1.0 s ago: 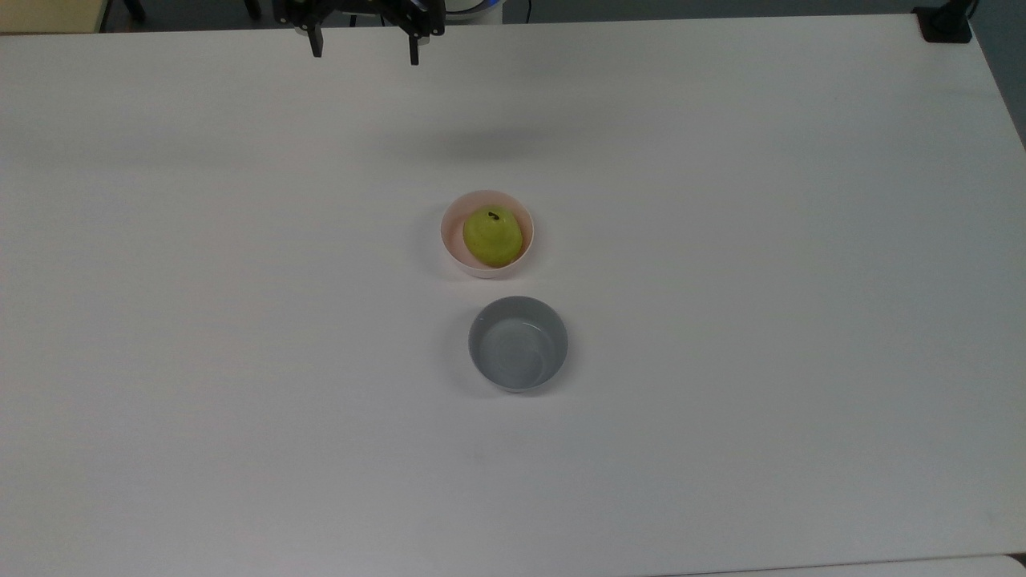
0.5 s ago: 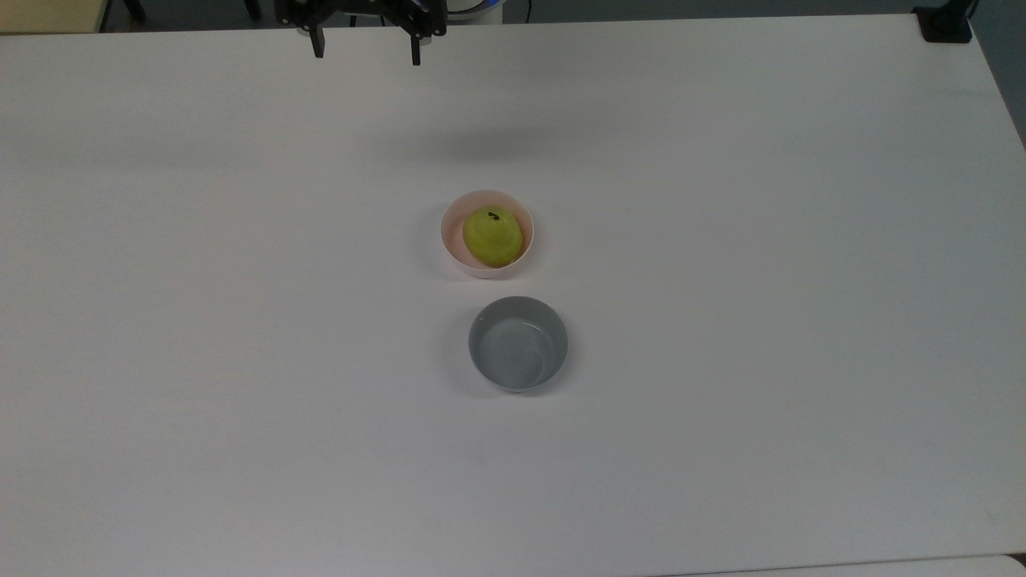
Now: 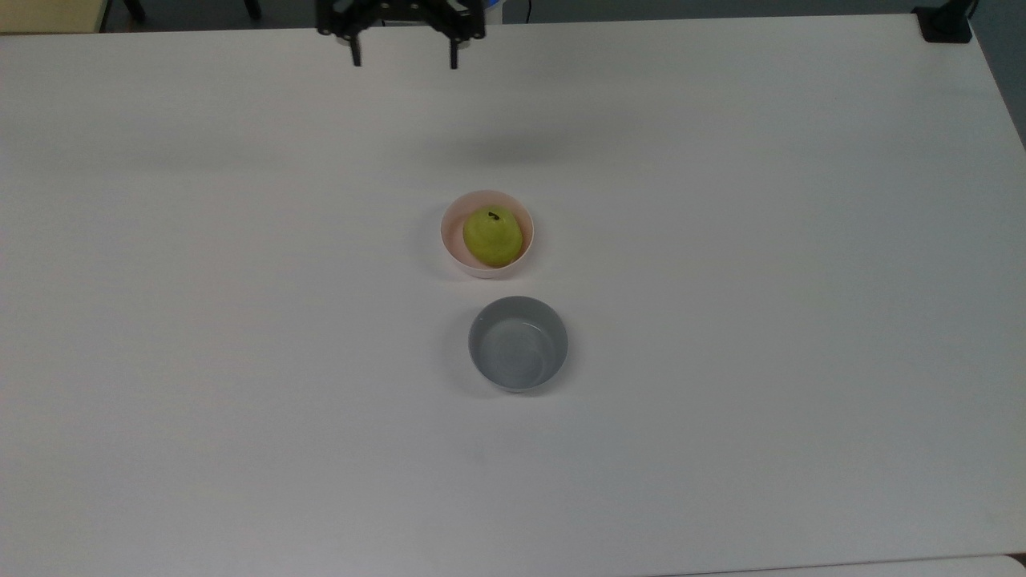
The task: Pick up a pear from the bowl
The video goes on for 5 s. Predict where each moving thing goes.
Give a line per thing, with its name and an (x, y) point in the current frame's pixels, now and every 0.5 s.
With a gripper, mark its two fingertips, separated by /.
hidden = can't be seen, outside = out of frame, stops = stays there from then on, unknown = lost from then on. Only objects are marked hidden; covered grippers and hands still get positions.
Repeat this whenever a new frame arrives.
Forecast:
green pear: (494, 236) (494, 236) (494, 236) (494, 236) (494, 236) (497, 237) (497, 236) (495, 200) (414, 189) (334, 217) (331, 246)
gripper: (365, 61)/(451, 63) (435, 112)/(516, 106) (451, 185)/(523, 177) (453, 220)/(520, 211) (467, 234)/(523, 225) (469, 244)/(524, 234) (471, 245)/(522, 236) (466, 204)/(523, 197) (382, 187)/(444, 186) (301, 212)/(361, 215) (306, 252)/(360, 255)

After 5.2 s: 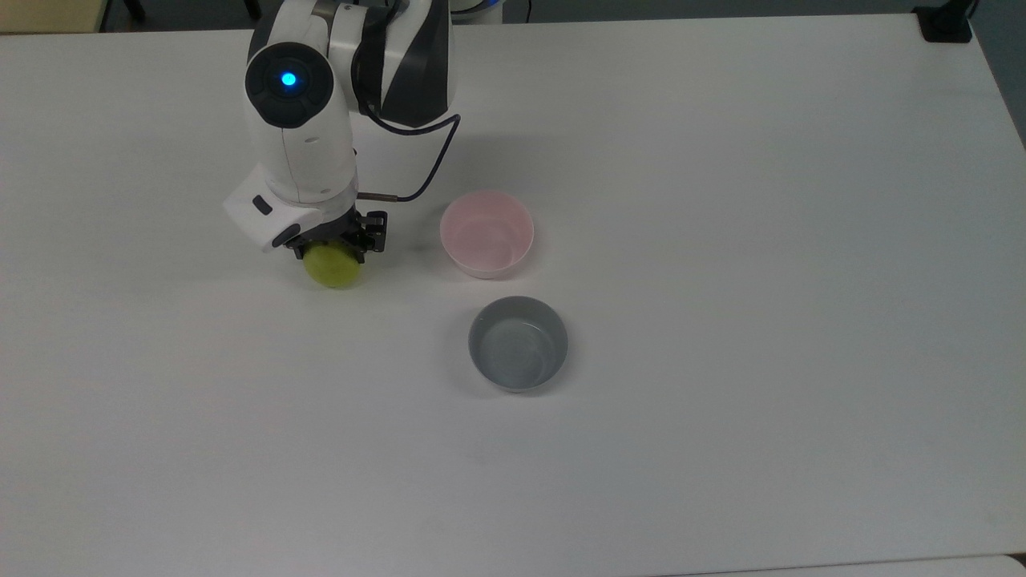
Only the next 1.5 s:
gripper: (305, 258)/(359, 261) (286, 249)/(358, 254) (338, 159)/(420, 163) (350, 51)/(439, 57)

